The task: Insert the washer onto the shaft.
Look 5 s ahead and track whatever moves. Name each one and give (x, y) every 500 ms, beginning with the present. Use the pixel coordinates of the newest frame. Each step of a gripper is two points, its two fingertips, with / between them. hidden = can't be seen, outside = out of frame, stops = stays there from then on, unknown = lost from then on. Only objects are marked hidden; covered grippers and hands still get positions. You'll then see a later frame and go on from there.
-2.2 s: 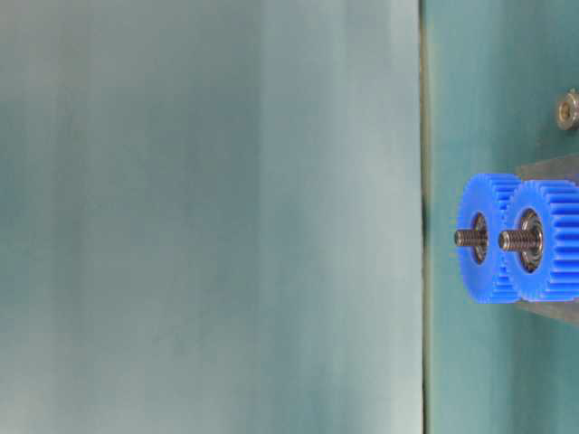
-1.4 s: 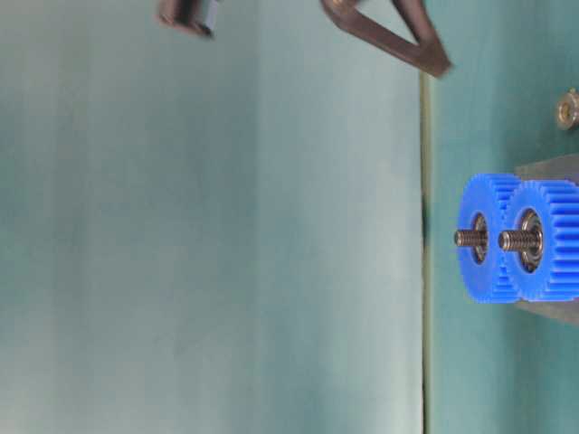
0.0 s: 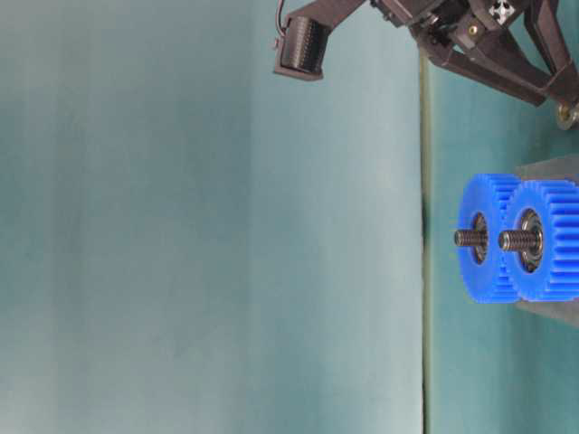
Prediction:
metal washer: (568, 111) (568, 111) (568, 111) (514, 132) (439, 198) (446, 236) (458, 239) (467, 239) (473, 239) stops
robot's right gripper: (574, 104)/(534, 103) outside/(549, 113) outside/(568, 108) (519, 127)/(502, 128) (437, 206)/(424, 204) (444, 245)/(430, 240) (456, 246)/(441, 242) (465, 247)/(449, 243) (469, 250)/(437, 233) (457, 231)/(422, 217) (510, 86)/(465, 105)

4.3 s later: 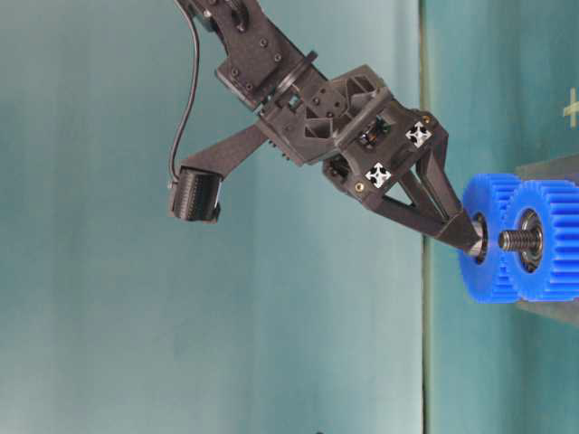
metal washer: hidden hidden hidden hidden hidden hidden hidden (545, 121) (495, 202) (497, 231) (502, 241)
robot's right gripper: (468, 253)/(432, 233) (468, 141)/(429, 150) (535, 66)/(487, 88) outside outside outside outside (559, 104)/(534, 115) (501, 214)/(480, 216) (507, 235)/(485, 235) (505, 243)/(484, 242)

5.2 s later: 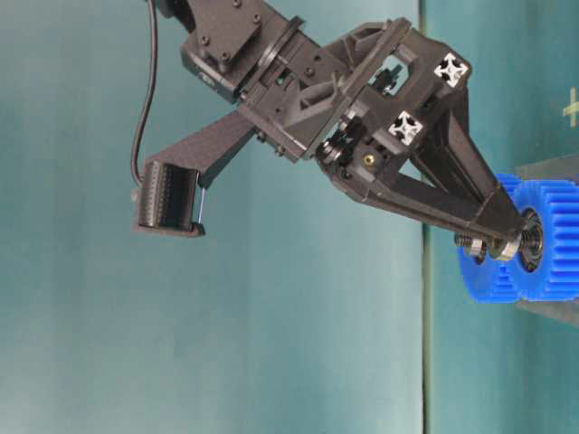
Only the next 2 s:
metal washer: (506, 241) (508, 243) (521, 242) (530, 241) (530, 241)
robot's right gripper: (515, 237)/(493, 237) (512, 243)/(490, 243) (515, 249)/(493, 248) (490, 254)/(447, 248) (463, 239)/(425, 236)

